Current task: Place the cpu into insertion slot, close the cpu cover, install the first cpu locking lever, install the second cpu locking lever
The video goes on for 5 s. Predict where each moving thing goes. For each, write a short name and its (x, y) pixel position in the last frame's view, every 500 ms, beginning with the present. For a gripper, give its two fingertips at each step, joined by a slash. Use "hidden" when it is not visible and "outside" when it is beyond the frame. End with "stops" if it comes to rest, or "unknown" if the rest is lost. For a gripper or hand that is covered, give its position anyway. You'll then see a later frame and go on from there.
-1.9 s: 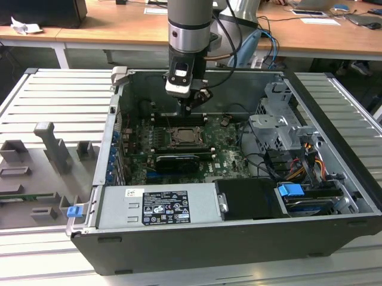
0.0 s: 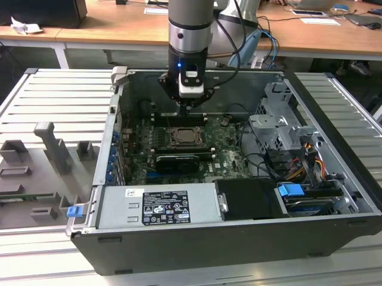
gripper: (185, 117)/(185, 117) (184, 117)/(184, 117) (184, 117)/(183, 117) (183, 117)/(183, 117) (183, 118)/(183, 118) (181, 119)/(181, 119) (178, 119)/(178, 119) (173, 119)/(173, 119) (165, 120)/(165, 120) (162, 120)/(162, 120) (160, 118)/(160, 118)

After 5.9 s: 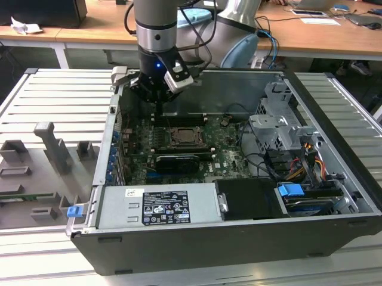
thin metal CPU locking lever: (168, 121) (171, 121) (177, 122) (183, 123) (183, 123) (183, 123) (183, 123) (183, 124) stops
gripper: (160, 116)/(159, 116) (167, 115)/(166, 115) (177, 116)/(177, 116) (183, 116)/(182, 116) (183, 116)/(182, 116) (185, 118)/(185, 118) (187, 121)/(186, 121) (188, 122)/(188, 122) (189, 123)/(189, 123) stops

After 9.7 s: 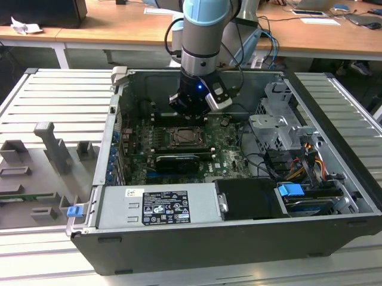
gripper: (192, 127)/(192, 127) (192, 127)/(192, 127) (192, 128)/(192, 128) (193, 127)/(192, 127) (193, 122)/(193, 122) (193, 120)/(193, 120) (194, 122)/(194, 122) (194, 126)/(194, 126) (195, 129)/(195, 129) (196, 133)/(196, 133) (196, 134)/(196, 135)

